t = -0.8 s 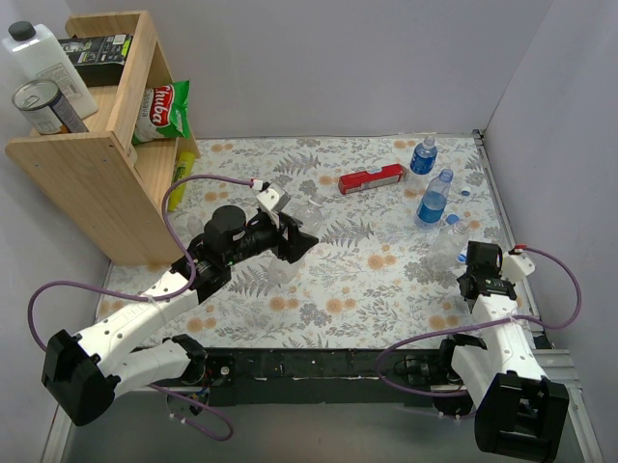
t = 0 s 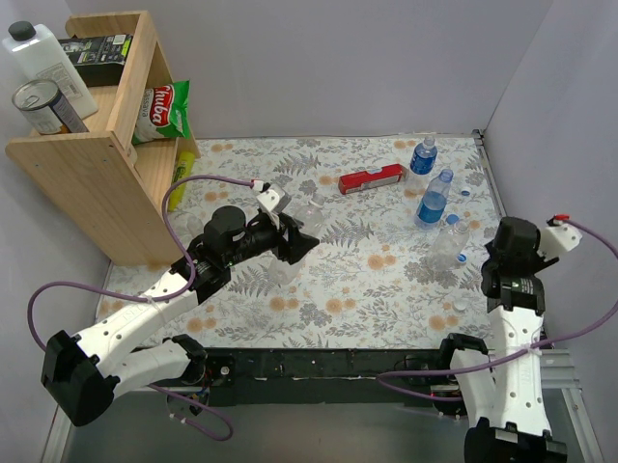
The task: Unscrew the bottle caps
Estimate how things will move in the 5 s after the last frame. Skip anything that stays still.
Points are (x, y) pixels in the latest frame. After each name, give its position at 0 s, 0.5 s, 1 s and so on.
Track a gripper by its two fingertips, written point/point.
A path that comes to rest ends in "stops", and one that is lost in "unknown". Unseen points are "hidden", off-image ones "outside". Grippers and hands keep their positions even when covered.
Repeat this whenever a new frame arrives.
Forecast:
clear plastic bottle: (295, 242) (298, 246) (303, 250) (304, 251) (327, 253) (412, 262) (442, 276) (449, 278) stops
robot's left gripper: (305, 225)/(319, 239) (309, 229)/(322, 244) (314, 234)/(325, 250) (316, 236)/(326, 252) (310, 228)/(330, 254) (304, 223)/(326, 245) (304, 223)/(326, 244) (304, 223)/(326, 244) (304, 223)/(326, 244) (304, 223)/(326, 244) (295, 218)/(320, 235)
robot's right gripper: (506, 245)/(520, 261) (427, 168)/(452, 173) (329, 205)/(346, 199) (315, 217)/(322, 214) (333, 219)/(340, 217) (422, 242)/(433, 241) (447, 253)/(458, 254) (452, 251)/(463, 252) (451, 251)/(462, 252) (447, 249)/(472, 254) (449, 246)/(482, 252)

